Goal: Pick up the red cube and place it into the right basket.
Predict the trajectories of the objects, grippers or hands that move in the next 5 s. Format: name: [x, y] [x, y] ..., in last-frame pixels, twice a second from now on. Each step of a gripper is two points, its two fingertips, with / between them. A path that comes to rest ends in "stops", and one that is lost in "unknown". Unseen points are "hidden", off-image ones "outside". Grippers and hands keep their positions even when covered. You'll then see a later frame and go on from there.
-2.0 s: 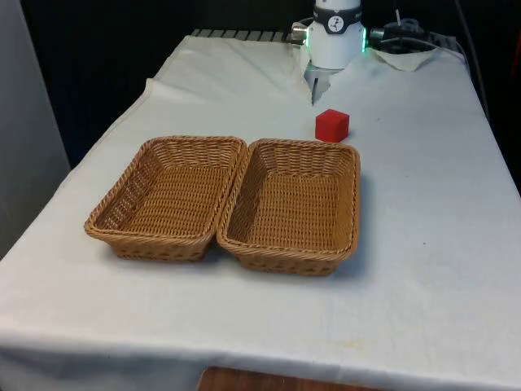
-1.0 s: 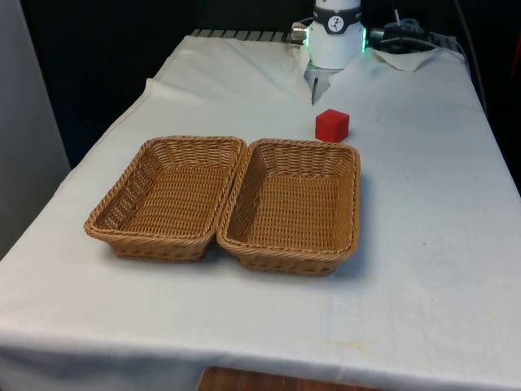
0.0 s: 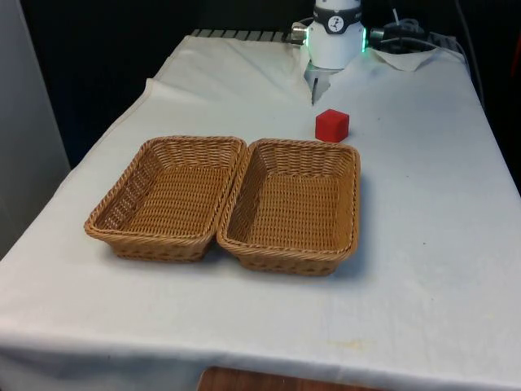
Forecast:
black two-finger gripper: outside outside [316, 23]/[365, 33] [320, 42]/[369, 52] [326, 56]/[373, 67] [329, 71]/[373, 81] [324, 81]/[367, 91] [318, 90]/[360, 100] [314, 98]/[354, 108] [313, 106]/[352, 116] [311, 113]/[349, 125]

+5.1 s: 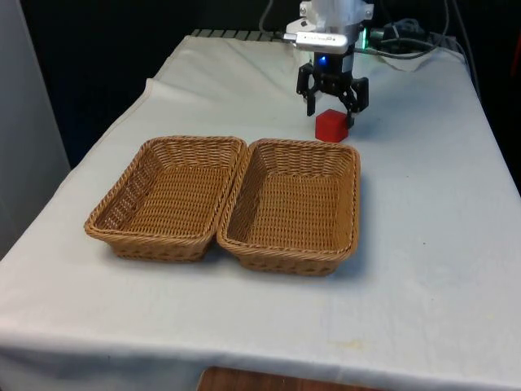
red cube: [332, 126] [328, 125] [325, 121] [318, 110] [305, 102] [286, 98] [261, 97] [237, 96] [210, 103] [188, 122] [184, 147]
black two-finger gripper: [310, 115]/[348, 127] [317, 119]/[341, 129] [314, 114]/[338, 125] [307, 102]/[332, 114] [293, 94]/[319, 106] [273, 89]/[300, 103] [249, 88]/[276, 103] [224, 87]/[252, 103] [198, 92]/[226, 110] [176, 112]/[204, 130] [172, 137]/[200, 155]

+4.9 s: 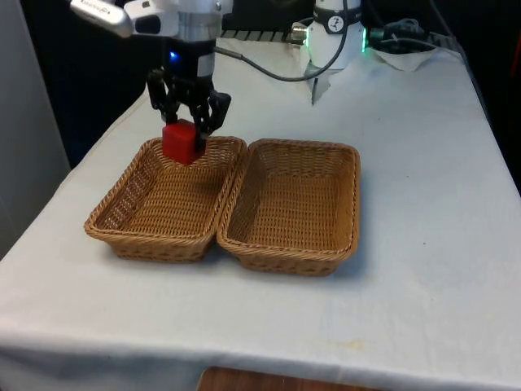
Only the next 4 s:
red cube: [184, 142] [184, 167] [185, 186] [184, 196] stops
black two-finger gripper: [172, 132]/[199, 150] [172, 156]/[200, 174] [171, 171]/[202, 188] [164, 170]/[210, 188] [152, 155]/[201, 171] [147, 138]/[201, 151] [165, 122]/[224, 133] [185, 110]/[247, 118] [206, 102]/[269, 109]

